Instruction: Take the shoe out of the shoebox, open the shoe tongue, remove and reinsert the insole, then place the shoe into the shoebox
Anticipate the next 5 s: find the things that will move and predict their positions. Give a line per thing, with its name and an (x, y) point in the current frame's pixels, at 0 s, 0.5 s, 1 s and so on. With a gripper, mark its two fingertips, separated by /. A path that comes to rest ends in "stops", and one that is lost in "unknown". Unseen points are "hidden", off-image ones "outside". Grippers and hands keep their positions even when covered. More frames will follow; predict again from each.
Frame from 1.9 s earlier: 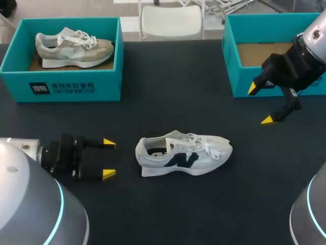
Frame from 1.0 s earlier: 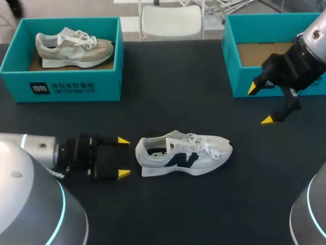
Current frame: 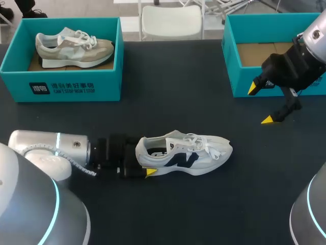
robot's right gripper: (263, 125)/(251, 99) (263, 125)/(251, 99) (263, 125)/(251, 99) (245, 125)/(240, 100) (209, 125)/(219, 103) (205, 123)/(220, 106) (183, 122)/(206, 113) (176, 121)/(202, 113) (167, 135)/(196, 135) (158, 147)/(187, 145) (164, 153)/(191, 150)

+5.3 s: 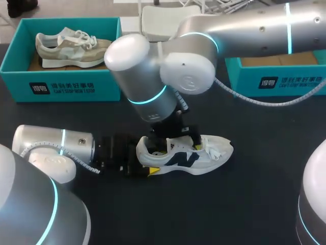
robot's right gripper: (170, 156)/(196, 151) (181, 151)/(206, 143) (191, 143)/(202, 139) (196, 133)/(197, 133) (206, 127)/(206, 127) (213, 131)/(214, 130) (217, 139)/(219, 136) (201, 133)/(210, 113) (171, 134)/(177, 114) (162, 137)/(162, 136) (163, 142)/(163, 142)

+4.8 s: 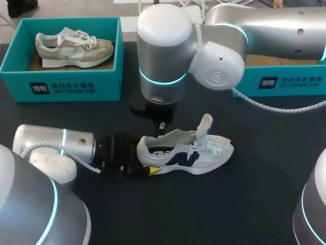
black insole: (184, 155) (184, 155) (184, 155) (184, 155) (184, 155) (184, 152) (184, 145) (180, 144) (175, 143) stops
robot's right gripper: (162, 136)/(162, 136) (173, 151)/(173, 151) (175, 153)/(177, 146) (171, 161)/(173, 151) (177, 157)/(177, 157) (181, 149)/(182, 149) (184, 139)/(184, 139) (170, 135)/(170, 135) (162, 139)/(164, 130) (165, 138)/(169, 124) (162, 140)/(164, 128)

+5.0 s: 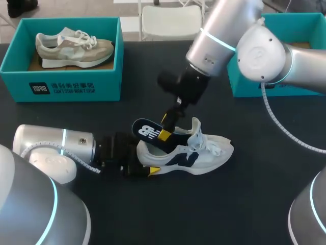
black insole: (174, 143) (174, 143) (173, 142) (162, 134) (159, 129) (150, 96) (154, 95) (158, 75) (163, 79) (172, 79) (180, 83)
robot's right gripper: (162, 140)/(164, 128) (156, 149)/(157, 139) (154, 140)/(154, 140) (137, 122)/(138, 121) (139, 120)/(139, 119) (131, 81)/(131, 81) (137, 79)/(137, 79) (144, 50)/(144, 50) (150, 52)/(150, 53) (154, 48)/(155, 49) (169, 46)/(169, 47)

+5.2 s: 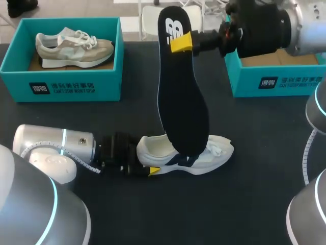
black insole: (182, 87) (177, 103) (181, 107) stops
robot's left gripper: (157, 149)/(159, 170) (157, 149)/(159, 170) (157, 149)/(159, 170) (151, 146)/(153, 168) (150, 144)/(150, 166) (149, 140)/(151, 162) (149, 138)/(149, 160) (149, 136)/(150, 159) (153, 137)/(155, 160) (156, 133)/(158, 156) (168, 120)/(171, 143)
robot's right gripper: (170, 50)/(170, 51) (167, 65)/(167, 66) (174, 70)/(174, 71) stops

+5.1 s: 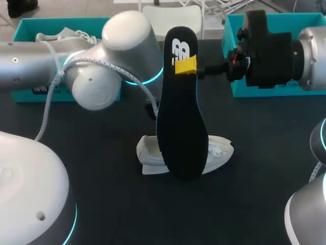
white sneaker with black logo: (185, 152) (185, 152) (185, 152) (179, 140) (177, 134) (181, 132) (182, 134) (181, 141) (181, 147) (181, 152) (181, 151)
robot's left gripper: (169, 122)/(173, 144) (176, 134)/(179, 145) (178, 144)/(178, 144) (175, 135)/(175, 135) (175, 129)/(175, 129) (178, 127)/(178, 128) (182, 128)/(181, 128) (179, 134)/(178, 134) (184, 144)/(183, 144) (186, 151)/(185, 151) (183, 148)/(182, 148)

